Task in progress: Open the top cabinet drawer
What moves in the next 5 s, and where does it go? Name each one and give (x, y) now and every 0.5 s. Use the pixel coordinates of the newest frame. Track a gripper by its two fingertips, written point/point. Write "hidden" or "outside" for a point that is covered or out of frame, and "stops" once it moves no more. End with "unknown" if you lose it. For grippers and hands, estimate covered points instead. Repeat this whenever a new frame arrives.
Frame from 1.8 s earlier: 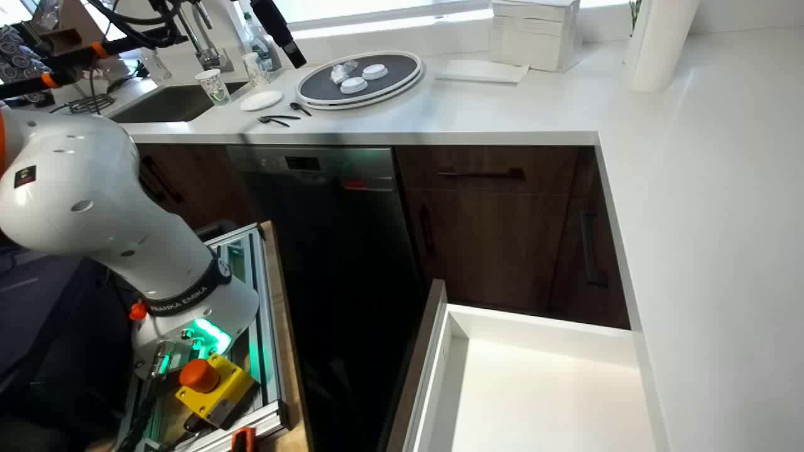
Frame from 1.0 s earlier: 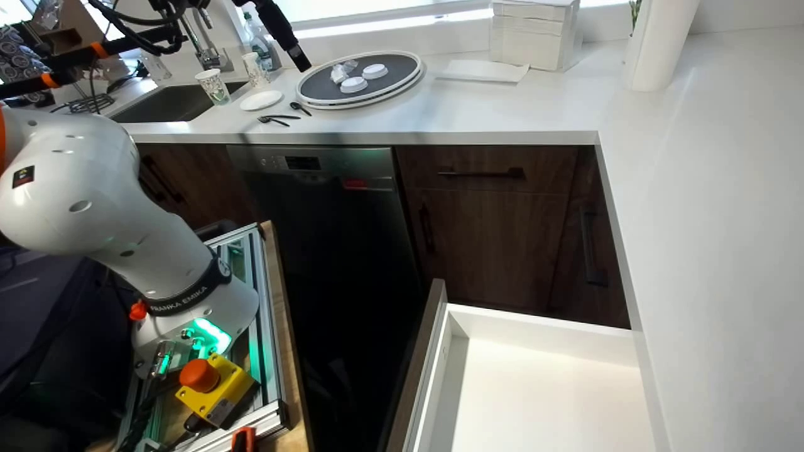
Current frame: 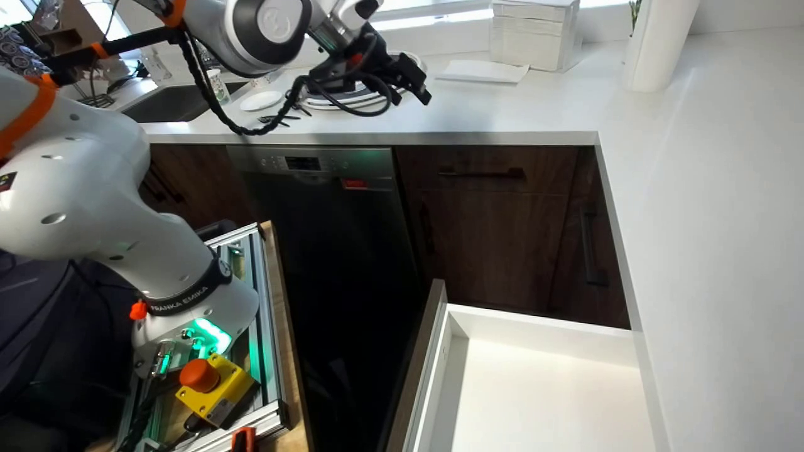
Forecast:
gripper: (428, 101)/(400, 103) (450, 147)/(418, 149) (459, 145)/(426, 150) (478, 143)/(444, 158) (495, 175)/(463, 189) (511, 215)/(479, 224) (521, 216)/(487, 226) (550, 219)/(514, 228) (571, 223)/(535, 233) (585, 226)/(549, 239) (590, 237)/(554, 250)

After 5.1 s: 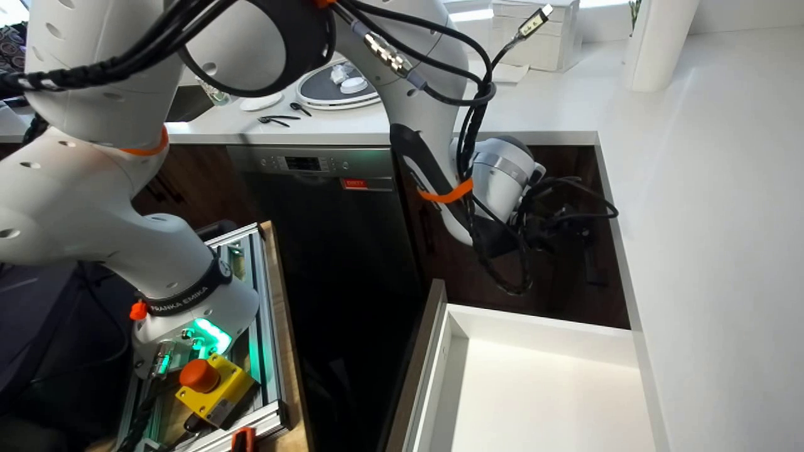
white drawer with dark wood front: (682, 237) (682, 237) (656, 236) (624, 235) stops
gripper: (590, 240)/(554, 252) (589, 239)/(552, 250) (563, 231)/(527, 239) (533, 228)/(499, 235) (532, 221)/(497, 226) (495, 259)/(462, 245) (473, 266)/(446, 245) (468, 265)/(443, 243) (479, 260)/(461, 233) (534, 232)/(516, 200) (547, 219)/(541, 207)

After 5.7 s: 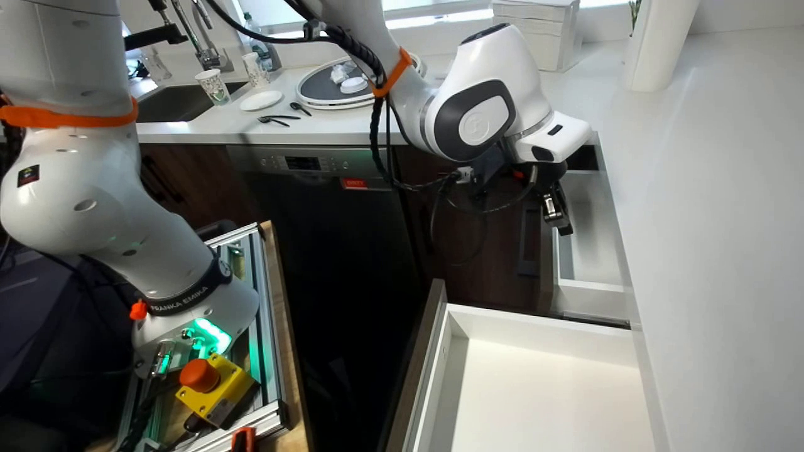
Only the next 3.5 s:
white drawer with dark wood front: (619, 235) (612, 235) (589, 234) (556, 233) (540, 232) stops
gripper: (566, 233)/(566, 232) (556, 234)/(556, 233) (529, 220)/(529, 219) (491, 214)/(491, 214) (474, 212)/(473, 211) (498, 206)/(497, 205) (508, 176)/(493, 154) (485, 145)/(469, 107)

